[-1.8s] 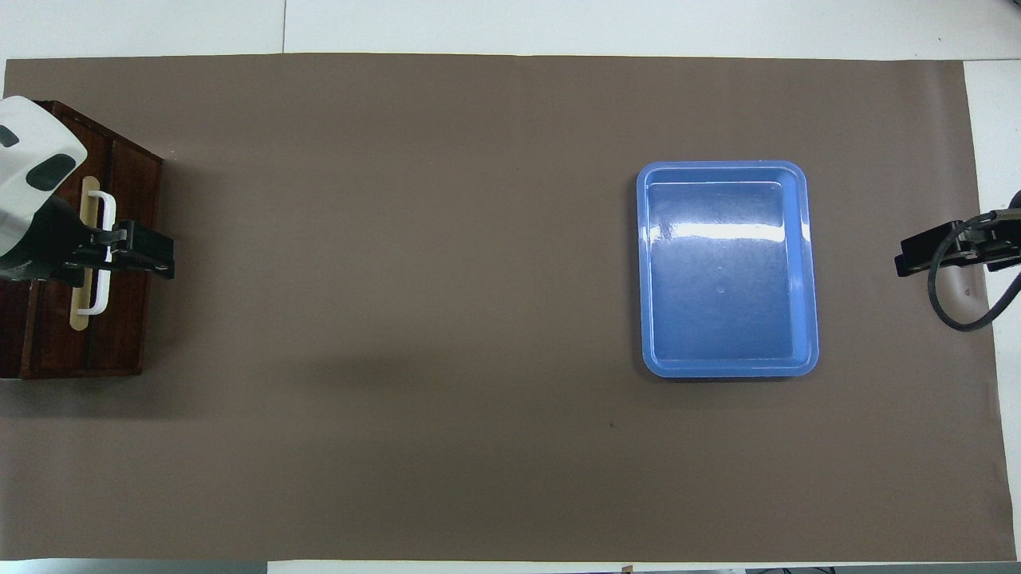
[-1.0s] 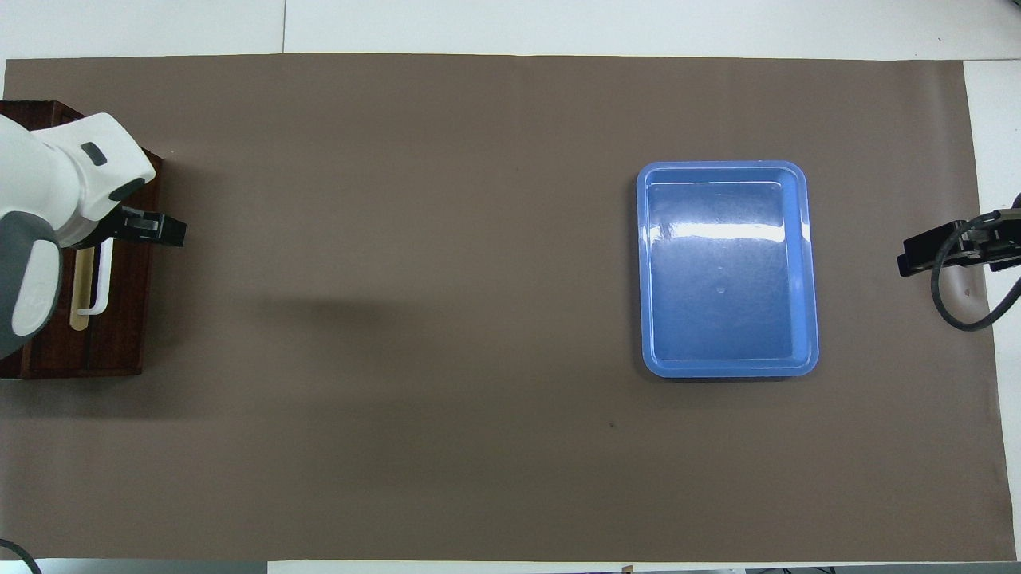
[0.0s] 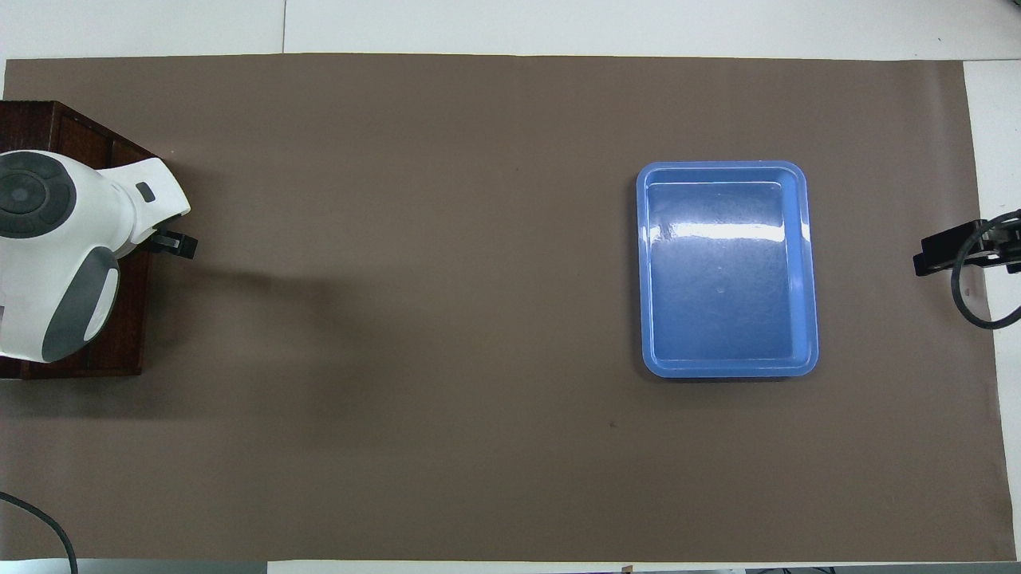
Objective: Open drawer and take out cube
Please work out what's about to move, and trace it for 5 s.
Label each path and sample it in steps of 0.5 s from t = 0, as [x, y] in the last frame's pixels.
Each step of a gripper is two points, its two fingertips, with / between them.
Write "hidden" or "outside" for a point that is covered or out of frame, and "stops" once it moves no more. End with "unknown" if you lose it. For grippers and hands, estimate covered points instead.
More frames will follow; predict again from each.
wooden drawer with white handle: [73, 252] [73, 252] [101, 251] [128, 251] stops
yellow cube: hidden hidden [123, 250] hidden hidden [144, 257] [144, 257] [144, 258] [192, 238] [265, 225] [403, 250]
robot's left gripper: [174, 243]/[102, 225] [167, 247]/[97, 228] [234, 243]/[167, 226] [303, 252]/[238, 241] [239, 202]/[162, 212] [135, 197]/[74, 239] [141, 218]/[94, 267] [151, 230]/[119, 267] [117, 208]/[88, 239] [268, 201]/[257, 242] [383, 228]/[390, 268]
robot's right gripper: [1009, 262]/[923, 265] [1007, 262]/[921, 264] [1006, 262]/[920, 264] [1003, 260]/[917, 260] [999, 256]/[912, 256] [998, 256]/[911, 256] [923, 282]/[844, 260] [784, 310]/[722, 263] [683, 314]/[639, 255] [587, 317]/[560, 254] [553, 335]/[535, 270]

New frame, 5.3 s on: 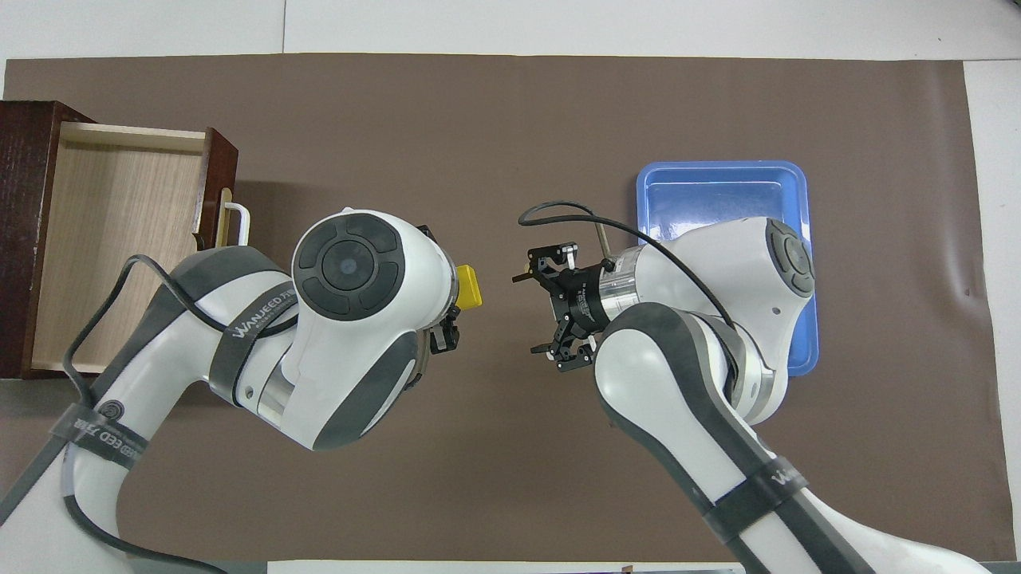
wooden drawer with white handle: [134, 252] [134, 252] [134, 252] [134, 252] [134, 252] [134, 252] [134, 252] [134, 252] [134, 252] [130, 250] [102, 250]
yellow cube: [461, 289] [493, 318] [495, 323] [497, 321] [496, 318] [495, 312] [524, 281] [593, 236] [689, 232] [728, 266] [734, 283]
robot's left gripper: [437, 270]/[447, 309] [472, 302]/[481, 340] [472, 307]/[481, 344] [474, 304]/[483, 342] [471, 300]/[480, 338] [470, 298]/[480, 335] [435, 278]/[453, 343] [286, 219]/[295, 284] [229, 212]/[225, 277] [210, 209]/[202, 273] [147, 202]/[137, 267]
robot's right gripper: [536, 345]/[518, 282] [523, 342]/[506, 281] [514, 340]/[497, 278] [505, 348]/[489, 285] [496, 337]/[487, 300] [496, 334]/[486, 298] [501, 315]/[492, 277] [596, 250]/[594, 212] [686, 252]/[683, 216] [720, 287]/[717, 254] [724, 301]/[721, 269]

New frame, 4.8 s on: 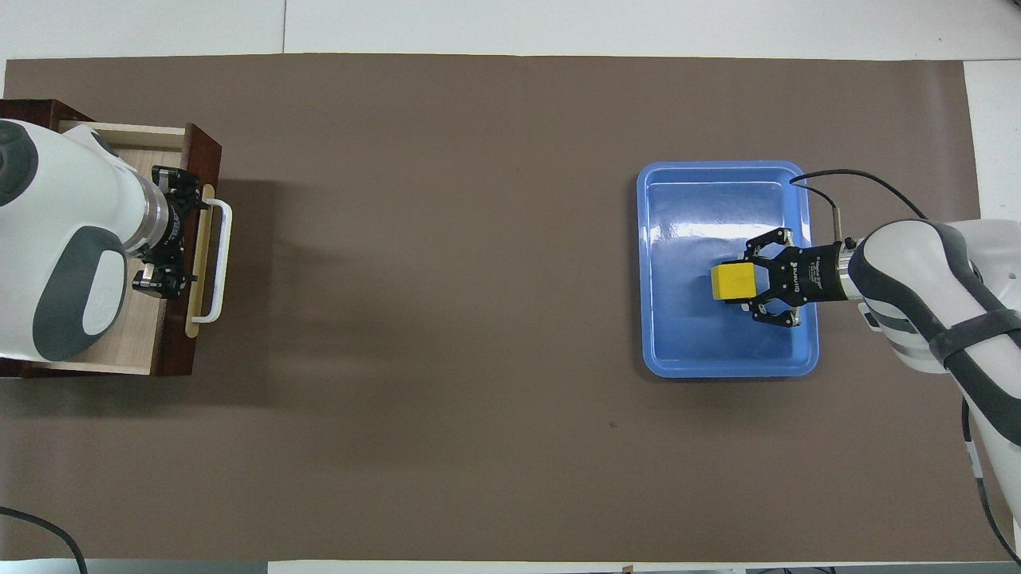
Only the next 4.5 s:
wooden drawer with white handle: [123, 249] [76, 252] stops
robot's left gripper: [195, 206]/[186, 272] [75, 203]/[65, 268] [102, 201]/[86, 265] [158, 233]/[96, 287] [186, 272]/[104, 292] [189, 277]/[106, 292] [193, 280]/[109, 294] [170, 287]/[86, 298] stops
robot's right gripper: [725, 299]/[722, 267] [725, 301]/[722, 269] [728, 304]/[724, 266] [733, 313]/[727, 259] [756, 293]/[743, 234] [838, 270]/[800, 208] [934, 244]/[855, 231] [958, 257]/[874, 266] [973, 263]/[889, 270] [979, 258]/[893, 266]

